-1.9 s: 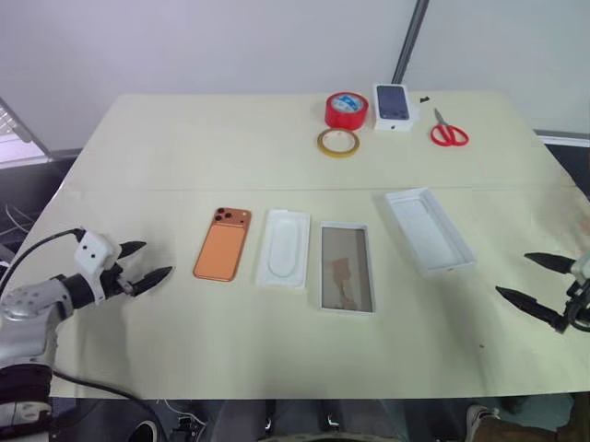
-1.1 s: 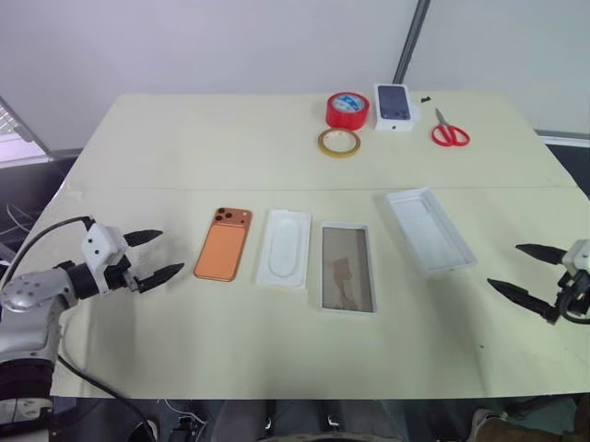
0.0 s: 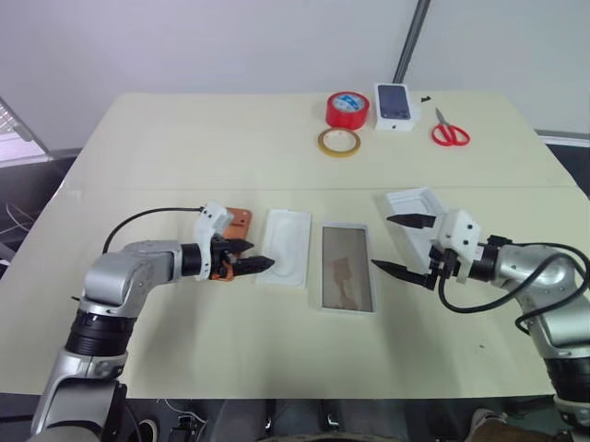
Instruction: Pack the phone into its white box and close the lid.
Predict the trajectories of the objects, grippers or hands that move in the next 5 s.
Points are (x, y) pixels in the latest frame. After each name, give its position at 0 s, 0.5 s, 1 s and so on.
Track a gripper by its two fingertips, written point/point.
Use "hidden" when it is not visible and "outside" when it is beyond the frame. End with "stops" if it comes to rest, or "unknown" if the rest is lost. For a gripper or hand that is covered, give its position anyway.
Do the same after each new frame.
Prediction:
white insert tray: (284, 248) (287, 248) (290, 255) (284, 235) (285, 203) (296, 213) (321, 225) (325, 235) (327, 238) (324, 238) (321, 238)
white box base with brown interior: (347, 268) (349, 268) (349, 268) (349, 268) (335, 250) (328, 241) (329, 239) (326, 239) (327, 239) (325, 239) (322, 239)
left gripper: (254, 245)/(275, 262) (275, 255)/(282, 256) (271, 257)/(277, 254) (266, 239)/(271, 237) (267, 210)/(270, 207) (278, 220)/(281, 217) (302, 230)/(306, 227) (295, 210)/(303, 206) (228, 202)/(251, 227) (220, 192)/(245, 215) (205, 221)/(214, 220)
right gripper: (386, 218)/(371, 261) (385, 221)/(369, 262) (379, 232)/(364, 274) (341, 287)/(339, 333) (330, 282)/(328, 295) (338, 260)/(336, 292) (387, 229)/(374, 263) (375, 197)/(358, 223) (323, 231)/(322, 233) (322, 247)/(321, 249) (262, 235)/(260, 236)

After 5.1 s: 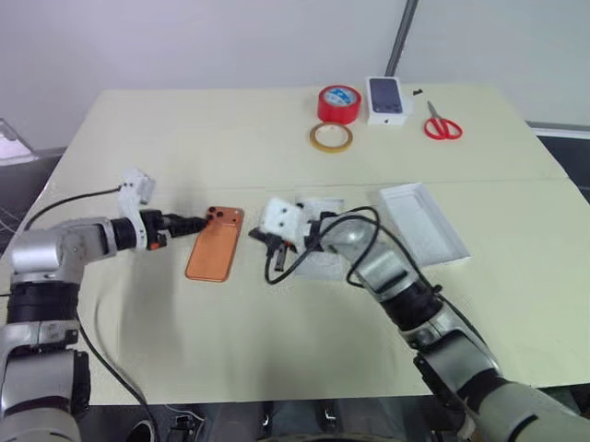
orange phone: (215, 244) (211, 245) (213, 245) (212, 243) (209, 245) (210, 239) (210, 233) (233, 235) (240, 236) (245, 236) (264, 232)
white insert tray: (321, 238) (317, 238) (319, 239) (318, 239) (316, 239) (318, 239) (324, 238) (324, 238) (324, 238) (323, 240) (304, 253)
white box base with brown interior: (321, 239) (317, 239) (319, 241) (318, 241) (316, 241) (318, 241) (325, 239) (325, 239) (325, 239) (323, 242) (304, 254)
left gripper: (202, 227)/(208, 221) (201, 240)/(208, 237) (210, 243)/(221, 239) (217, 244)/(229, 241) (211, 252)/(218, 249) (211, 248)/(217, 245) (211, 240)/(217, 236) (234, 242)/(240, 239) (240, 244)/(247, 240) (246, 243)/(253, 239) (265, 238)/(270, 235)
right gripper: (250, 232)/(248, 234) (230, 239)/(230, 242) (230, 238)/(230, 241) (230, 239)/(230, 243) (230, 241)/(230, 244) (239, 240)/(238, 249) (284, 238)/(280, 269) (318, 259)/(316, 288) (318, 270)/(318, 282) (317, 277)/(316, 282) (299, 276)/(298, 306)

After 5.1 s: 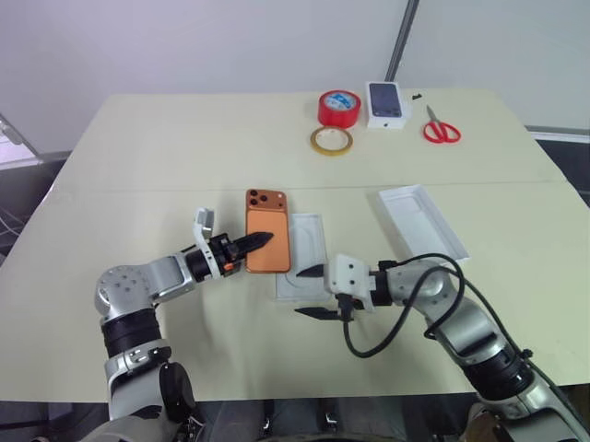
orange phone: (267, 231) (287, 244) (302, 250) (307, 253) (306, 256) (312, 255) (332, 253) (367, 249) stops
white insert tray: (301, 256) (307, 256) (307, 256) (306, 256) (306, 256) (312, 255) (332, 253) (367, 249) stops
white box base with brown interior: (301, 257) (307, 257) (307, 258) (307, 258) (307, 258) (313, 257) (333, 255) (368, 251) stops
left gripper: (268, 238)/(274, 234) (288, 250)/(293, 247) (300, 251)/(307, 248) (296, 247)/(305, 243) (277, 243)/(283, 241) (275, 245)/(277, 245) (305, 255)/(307, 257) (340, 249)/(342, 251) (340, 250)/(343, 251) (334, 241)/(337, 245) (311, 230)/(317, 250)
right gripper: (295, 275)/(294, 310) (332, 253)/(328, 288) (343, 248)/(336, 281) (339, 245)/(332, 279) (338, 244)/(333, 266) (344, 246)/(343, 248) (356, 248)/(355, 251) (391, 246)/(391, 248) (392, 248)/(392, 250) (394, 231)/(391, 237) (401, 230)/(390, 236)

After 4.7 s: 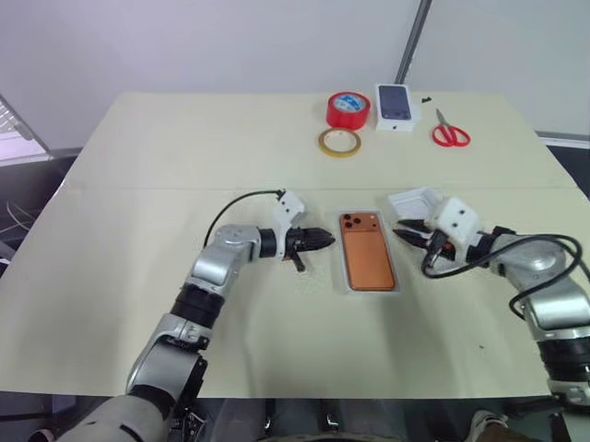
white box lid with phone picture: (431, 230) (431, 230) (431, 230) (430, 230) (426, 229) (424, 225) (401, 198) (346, 186) (317, 227) (318, 241) (335, 243)
left gripper: (332, 234)/(336, 240) (297, 227)/(305, 256) (274, 227)/(283, 270) (271, 230)/(279, 274) (270, 228)/(279, 274) (272, 227)/(282, 271) (273, 220)/(286, 263) (270, 205)/(288, 243) (281, 219)/(294, 244) (299, 241)/(302, 247) (325, 246)/(327, 248)
right gripper: (397, 221)/(392, 230) (403, 237)/(388, 239) (410, 243)/(390, 244) (411, 240)/(392, 244) (407, 240)/(395, 244) (403, 236)/(399, 237) (381, 206)/(377, 205) (336, 198)/(333, 194) (312, 237)/(309, 234) (312, 244)/(310, 241) (356, 237)/(350, 231)

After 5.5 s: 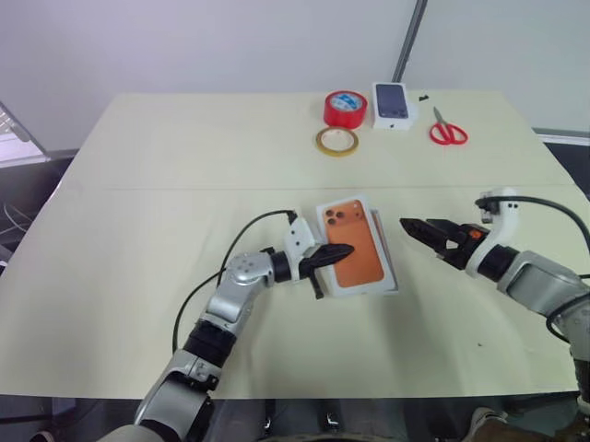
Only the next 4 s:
white box lid with phone picture: (355, 245) (357, 249) (362, 249) stops
left gripper: (353, 247)/(355, 249) (335, 246)/(337, 248) (328, 247)/(331, 248) (333, 244)/(336, 246) (336, 242)/(339, 243) (338, 241)/(340, 244) (340, 240)/(344, 248) (343, 239)/(349, 252) (330, 222)/(342, 248)
right gripper: (409, 227)/(399, 219) (395, 226)/(388, 230) (388, 230)/(386, 231) (391, 230)/(389, 232) (394, 231)/(392, 233) (393, 236)/(392, 240) (390, 246)/(385, 254) (387, 256)/(379, 269) (394, 245)/(376, 269)

